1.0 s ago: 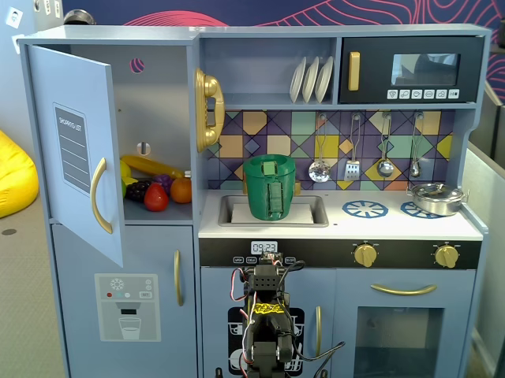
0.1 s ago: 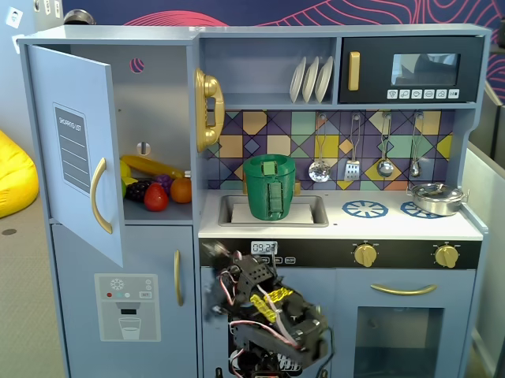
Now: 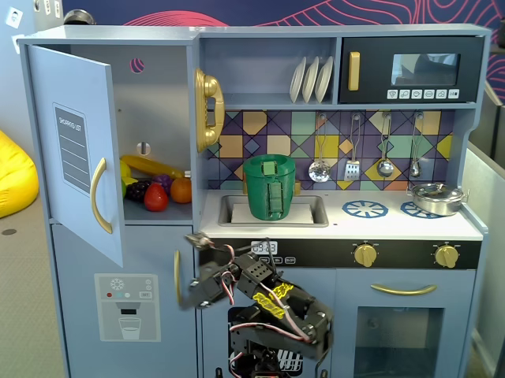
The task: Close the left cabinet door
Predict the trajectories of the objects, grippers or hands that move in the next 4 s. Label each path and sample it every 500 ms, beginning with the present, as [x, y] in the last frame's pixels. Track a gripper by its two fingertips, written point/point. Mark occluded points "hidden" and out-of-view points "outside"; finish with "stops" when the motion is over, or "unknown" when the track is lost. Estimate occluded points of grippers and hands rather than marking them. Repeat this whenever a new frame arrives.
blue cabinet door with shopping list: [77, 150] [77, 150] [77, 150] [77, 150] [84, 149] [99, 142] [112, 134] stops
black robot gripper: [181, 307]/[181, 299] [134, 315]/[136, 303] [105, 306]/[104, 293] [69, 295]/[67, 281] [70, 272]/[69, 257] [103, 238]/[104, 226] [144, 219]/[146, 207] [170, 249]/[174, 237] [257, 286]/[257, 276]

